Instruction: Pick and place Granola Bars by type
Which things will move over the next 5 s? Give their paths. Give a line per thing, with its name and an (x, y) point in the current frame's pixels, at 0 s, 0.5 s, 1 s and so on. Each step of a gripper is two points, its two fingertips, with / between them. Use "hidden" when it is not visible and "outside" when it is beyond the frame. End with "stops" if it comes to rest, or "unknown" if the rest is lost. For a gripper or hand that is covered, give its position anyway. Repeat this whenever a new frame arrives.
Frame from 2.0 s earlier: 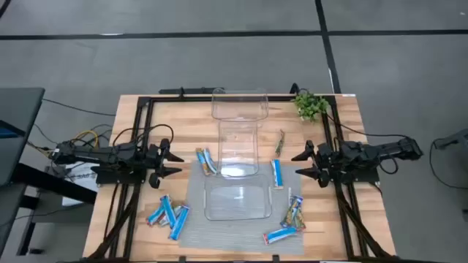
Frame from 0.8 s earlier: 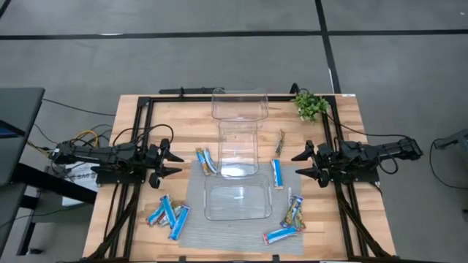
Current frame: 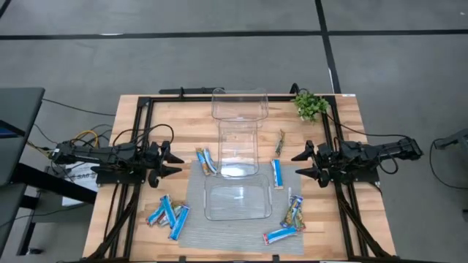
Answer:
orange and blue granola bar: (203, 161) (203, 161) (203, 161) (203, 161) (203, 161) (203, 161) (203, 161) (204, 161) (205, 160) (203, 151) (199, 134)
robot's left gripper: (184, 163)/(182, 170) (185, 160)/(183, 158) (182, 156)/(181, 154) (187, 157)/(192, 158) (196, 161)/(202, 164) (203, 160)/(209, 161) (199, 161)/(205, 161) (202, 163)/(208, 164) (205, 163)/(207, 163) (203, 152)/(205, 152) (198, 130)/(199, 130)

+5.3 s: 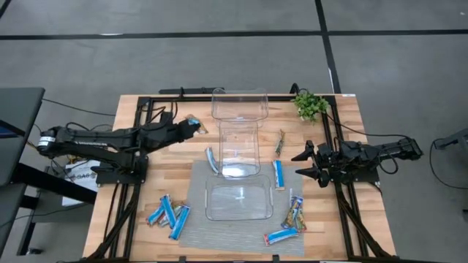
orange and blue granola bar: (196, 123) (210, 112) (225, 100) hidden hidden hidden (228, 111) stops
robot's left gripper: (200, 124)/(201, 124) (224, 109)/(226, 110) (230, 99)/(232, 101) (230, 94)/(231, 96) (227, 91)/(230, 97) (223, 98)/(227, 103) (210, 106)/(213, 112) (179, 124)/(183, 130) (175, 135)/(176, 142) (186, 134)/(182, 139) (195, 150)/(190, 154)

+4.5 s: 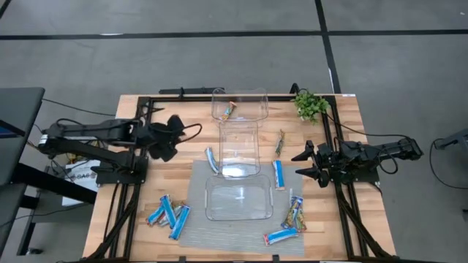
blue and silver granola bar: (212, 161) (212, 161) (212, 161) (213, 160) (214, 160) (215, 160) (215, 160) (215, 160) (210, 151) (199, 134) (196, 127)
robot's left gripper: (186, 134)/(182, 139) (195, 150)/(190, 154) (211, 165)/(207, 168) (212, 160)/(209, 163) (216, 156)/(212, 159) (217, 161)/(213, 164) (219, 161)/(215, 164) (217, 162)/(217, 162) (211, 155)/(211, 155) (201, 135)/(201, 135) (195, 125)/(196, 126)

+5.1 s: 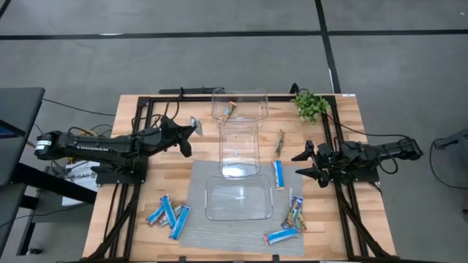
blue and silver granola bar: (196, 126) (212, 114) (227, 102) (234, 104) (233, 116) (233, 121) stops
robot's left gripper: (196, 126)/(196, 126) (198, 114)/(198, 114) (226, 101)/(226, 101) (233, 107)/(233, 107) (229, 104)/(231, 108) (224, 111)/(227, 116) (211, 143)/(211, 148) (179, 183)/(175, 189) (163, 192)/(160, 197) (157, 191)/(159, 196) (156, 204)/(161, 207)

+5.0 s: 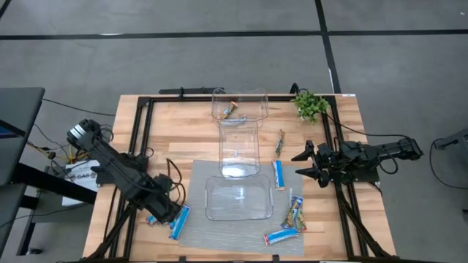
blue granola bar: (169, 211) (169, 211) (169, 211) (169, 211) hidden (169, 211) (170, 212) (171, 214) (172, 215) (179, 216) (186, 216)
robot's left gripper: (156, 204)/(161, 207) (165, 200)/(170, 202) (166, 208)/(171, 210) (166, 206)/(171, 208) (172, 208)/(173, 213) (169, 215)/(165, 219) (170, 212)/(163, 215) (173, 207)/(164, 211) (171, 210)/(166, 212) (171, 214)/(169, 215) (185, 221)/(183, 223)

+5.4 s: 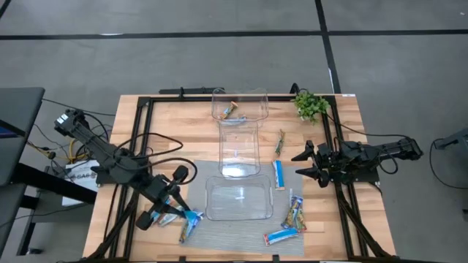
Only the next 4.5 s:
blue granola bar: (192, 216) (205, 199) (219, 167) (232, 134) (239, 135) (241, 148) (241, 153) (241, 162) stops
robot's left gripper: (191, 214)/(189, 217) (205, 196)/(203, 199) (232, 141)/(232, 143) (233, 118)/(234, 120) (241, 139)/(241, 141) (239, 148)/(239, 150) (238, 145)/(239, 151) (243, 145)/(243, 152) (254, 135)/(254, 143) (243, 159)/(241, 167)

